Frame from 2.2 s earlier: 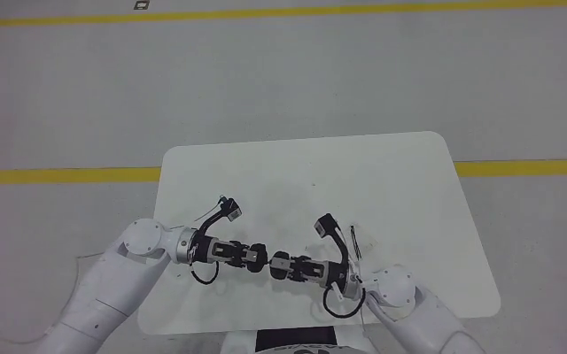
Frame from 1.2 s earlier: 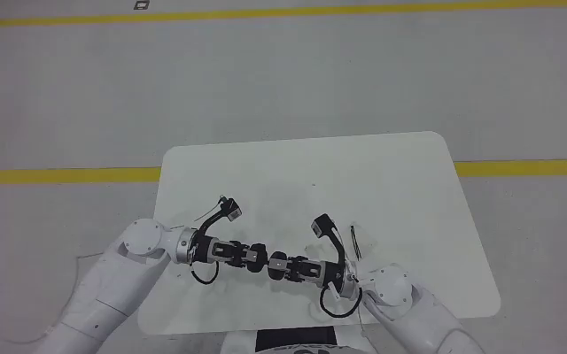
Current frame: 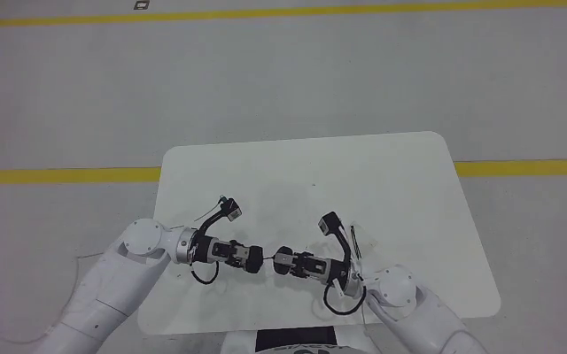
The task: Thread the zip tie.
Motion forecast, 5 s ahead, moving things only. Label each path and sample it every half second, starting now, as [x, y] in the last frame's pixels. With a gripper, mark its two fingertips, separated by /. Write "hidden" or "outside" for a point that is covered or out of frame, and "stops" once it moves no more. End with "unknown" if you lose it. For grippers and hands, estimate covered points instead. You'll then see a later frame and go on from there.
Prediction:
black zip tie: [255, 258] [258, 252] [260, 246] [258, 248] [258, 248] [260, 243] [257, 248] [255, 252] stops
robot's right gripper: [272, 259]/[272, 259] [278, 250]/[278, 250] [279, 246]/[279, 246] [279, 246]/[279, 246] [276, 247]/[275, 247] [278, 244]/[278, 244] [275, 249]/[275, 250] [274, 254]/[274, 254] stops

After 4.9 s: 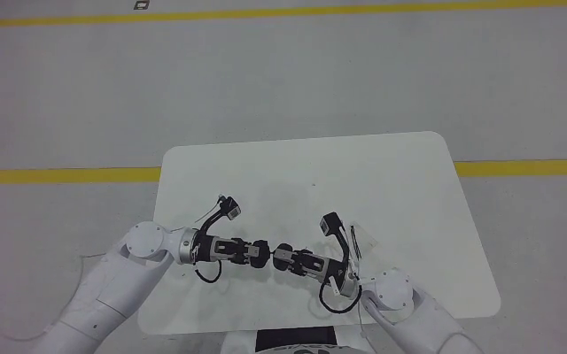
black zip tie: [252, 251] [252, 253] [252, 253] [251, 253] [250, 253] [248, 252] [245, 248] [241, 244] [239, 239] [238, 235] [237, 234]
robot's left gripper: [268, 256]/[268, 254] [268, 254]/[268, 254] [268, 254]/[268, 254] [268, 255]/[268, 255] [267, 255]/[267, 255] [266, 257]/[266, 257] [262, 261]/[262, 261] [259, 248]/[259, 248] [254, 233]/[254, 233] stops
robot's right gripper: [273, 254]/[273, 254] [271, 256]/[271, 257] [270, 256]/[270, 256] [270, 255]/[270, 255] [273, 252]/[273, 252] [277, 247]/[277, 253] [286, 238]/[283, 250] [291, 238]/[287, 253] [291, 238]/[287, 253] [298, 234]/[316, 235] [298, 249]/[335, 236]

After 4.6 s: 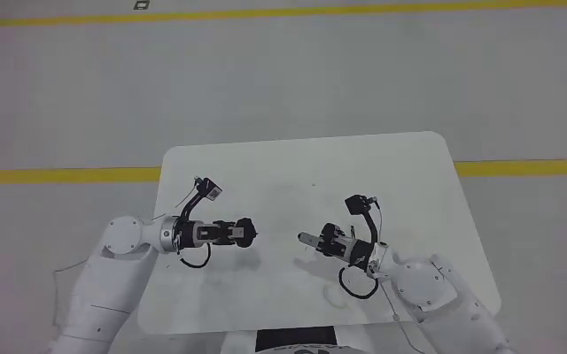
robot's right gripper: [298, 238]/[323, 234] [298, 249]/[335, 236] [307, 248]/[348, 231] [309, 250]/[352, 231] [315, 250]/[360, 232] [318, 249]/[363, 233] [326, 245]/[369, 231] [343, 243]/[351, 240] [342, 245]/[350, 242] [344, 246]/[354, 243] [347, 244]/[356, 241]

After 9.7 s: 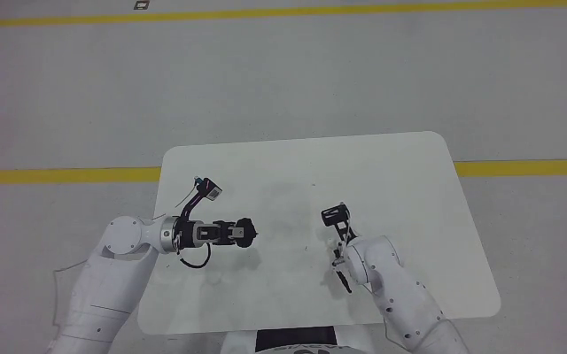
black zip tie: hidden hidden hidden hidden hidden hidden [333, 212] [329, 213] [326, 218] [319, 218] [306, 218]
robot's right gripper: [340, 249]/[350, 246] [339, 251]/[349, 247] [345, 249]/[345, 248] [344, 244]/[345, 244] [347, 235]/[348, 235] [343, 231]/[344, 231] [331, 213]/[331, 213] [319, 220]/[319, 220] [322, 220]/[323, 220] [316, 225]/[316, 225] [303, 221]/[303, 221]

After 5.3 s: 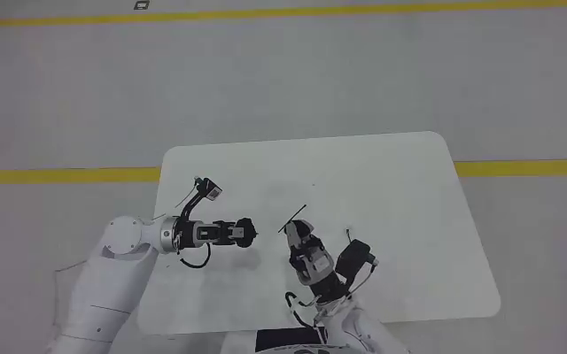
black zip tie: [292, 219] [285, 219] [278, 218] [272, 218] [268, 218] [266, 220] stops
robot's right gripper: [288, 222]/[289, 222] [281, 223]/[281, 223] [270, 224]/[270, 224] [266, 222]/[267, 222] [265, 222]/[265, 222] [263, 224]/[264, 223] [262, 225]/[262, 225] stops

